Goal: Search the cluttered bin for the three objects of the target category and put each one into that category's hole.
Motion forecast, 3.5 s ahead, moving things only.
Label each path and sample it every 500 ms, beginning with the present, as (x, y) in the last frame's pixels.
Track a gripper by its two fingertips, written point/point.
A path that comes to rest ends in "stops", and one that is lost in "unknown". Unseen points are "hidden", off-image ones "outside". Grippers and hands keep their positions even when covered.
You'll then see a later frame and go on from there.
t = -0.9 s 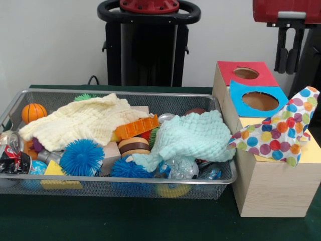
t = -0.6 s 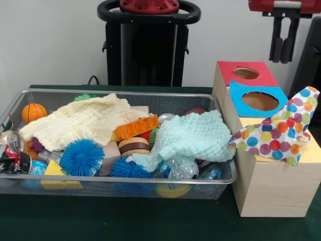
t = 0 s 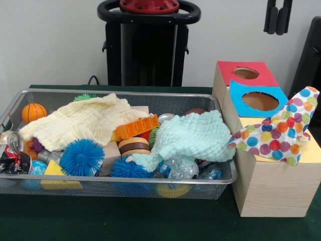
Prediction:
gripper: (270, 32)/(270, 32) (282, 46)/(282, 46) (300, 57)/(300, 57) outside outside outside (319, 97)/(319, 97) (315, 101)/(315, 101)

